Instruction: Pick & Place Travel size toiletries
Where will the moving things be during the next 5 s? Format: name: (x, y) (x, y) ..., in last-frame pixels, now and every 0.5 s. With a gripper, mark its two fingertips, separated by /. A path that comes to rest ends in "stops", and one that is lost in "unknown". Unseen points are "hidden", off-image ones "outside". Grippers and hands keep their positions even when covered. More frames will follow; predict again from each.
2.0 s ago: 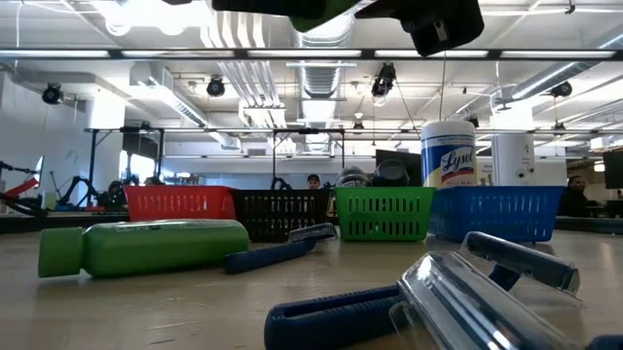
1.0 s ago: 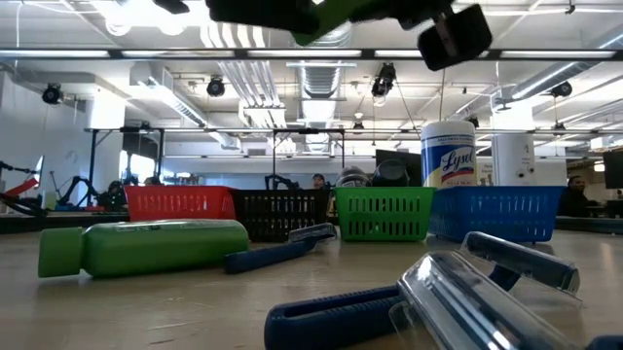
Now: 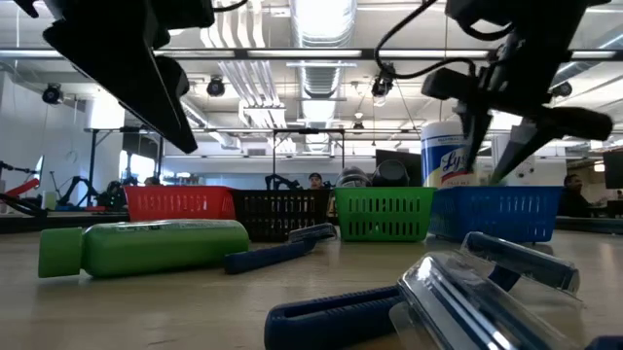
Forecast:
green travel bottle: (146, 248) (146, 248) (146, 241) (175, 187) (293, 44) (321, 42) (324, 41) (324, 41) (325, 43) (370, 70) (437, 117)
robot's left gripper: (194, 144)/(179, 123) (171, 222)/(151, 204) (165, 274)/(135, 286) (199, 181)/(185, 181) (306, 52)/(301, 41) (328, 53)/(324, 41) (328, 53)/(324, 42) (328, 54)/(324, 43) (328, 56)/(325, 46) (327, 59)/(322, 43) (249, 84)/(236, 66)
robot's right gripper: (466, 175)/(494, 183) (433, 127)/(473, 146) (458, 116)/(510, 139) (417, 18)/(468, 79) outside/(408, 67) outside/(372, 62) (325, 18)/(351, 57) (329, 19)/(355, 59) (326, 15)/(361, 69) (346, 49)/(360, 68) (488, 103)/(504, 110)

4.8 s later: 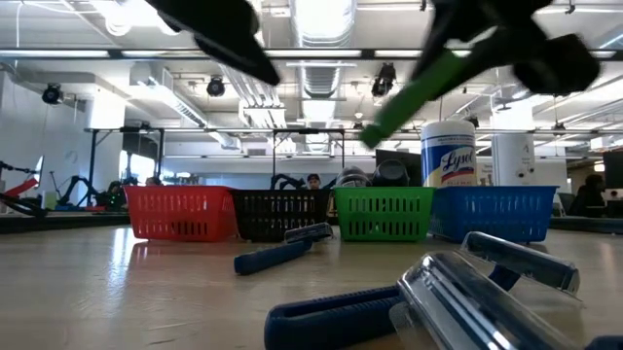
green travel bottle: (416, 96) (468, 148) (492, 188) (494, 214) stops
blue razor with clear cap: (283, 250) (283, 250) (283, 250) (283, 250) (283, 250) (285, 250) (294, 251) (300, 250) (294, 145) (289, 41) (283, 158)
robot's left gripper: (280, 74)/(266, 51) (238, 90)/(226, 76) (221, 119)/(214, 109) (214, 119)/(206, 95) (244, 184)/(267, 166) (260, 264)/(301, 273) (252, 276)/(262, 283) (267, 257)/(268, 257) (311, 64)/(311, 63) (281, 42)/(281, 42) (280, 155)/(280, 155)
robot's right gripper: (411, 82)/(426, 97) (491, 134)/(509, 137) (467, 171)/(495, 175) (486, 143)/(534, 158) outside outside outside outside (528, 84)/(537, 97) (444, 14)/(453, 37) (431, 20)/(448, 51)

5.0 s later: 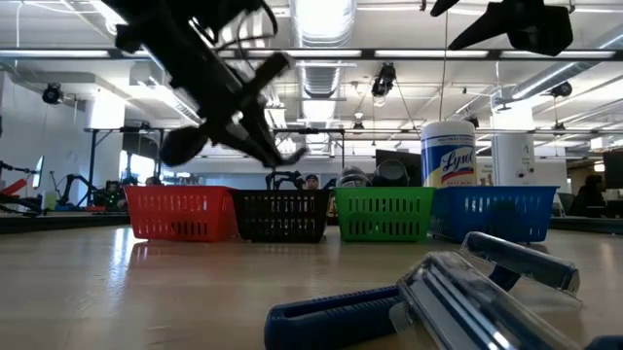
blue razor with clear cap: (422, 297) (422, 297) (422, 297) (422, 297) (416, 289) (408, 278) (317, 107) (300, 174) hidden hidden hidden
robot's left gripper: (280, 155)/(280, 155) (272, 188)/(290, 176) (294, 87)/(304, 54) (363, 197)/(394, 186) (429, 268)/(499, 276) (384, 308)/(389, 313) (322, 125)/(322, 125) (306, 169)/(306, 169) (286, 193)/(295, 190) (359, 88)/(373, 63) (434, 105)/(456, 61)
robot's right gripper: (431, 20)/(448, 51) (437, 22)/(454, 54) (466, 38)/(481, 68) (511, 39)/(525, 75) (557, 20)/(572, 70) (557, 20)/(573, 74) (550, 33)/(569, 75) (516, 23)/(536, 58) (519, 33)/(543, 69) (529, 37)/(554, 76) (532, 37)/(560, 79)

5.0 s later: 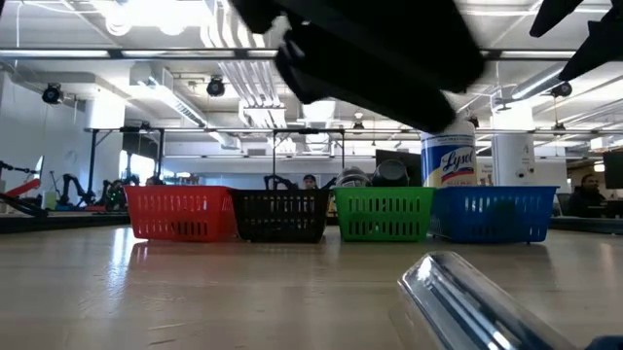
blue razor with clear cap: (516, 326) (516, 326) (501, 329) (468, 293) (356, 201) (282, 150) (278, 177) (278, 179) hidden hidden hidden
robot's left gripper: (434, 105)/(456, 61) (558, 232)/outside (560, 322)/outside outside (348, 165)/(348, 165) (285, 149)/(286, 148) (282, 172)/(285, 170) (280, 175)/(283, 173) (274, 179)/(284, 173) (298, 142)/(318, 125) (318, 87)/(338, 65)
robot's right gripper: (532, 37)/(560, 79) (543, 41)/(569, 81) (543, 48)/(571, 87) (543, 49)/(572, 88) (547, 53)/(573, 86) (534, 56)/(561, 85) (533, 56)/(563, 86) (533, 58)/(567, 91) (533, 58)/(570, 93) (544, 58)/(577, 90) (583, 40)/(601, 79)

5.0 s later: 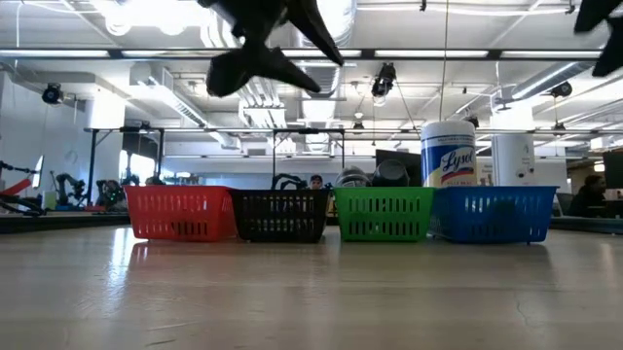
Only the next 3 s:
robot's left gripper: (318, 87)/(338, 65) (275, 32)/(287, 3) outside outside outside (147, 18)/outside (147, 31)/(140, 8)
robot's right gripper: (583, 40)/(601, 79) outside/(578, 17) outside outside outside outside/(495, 30) (510, 31)/(471, 74)

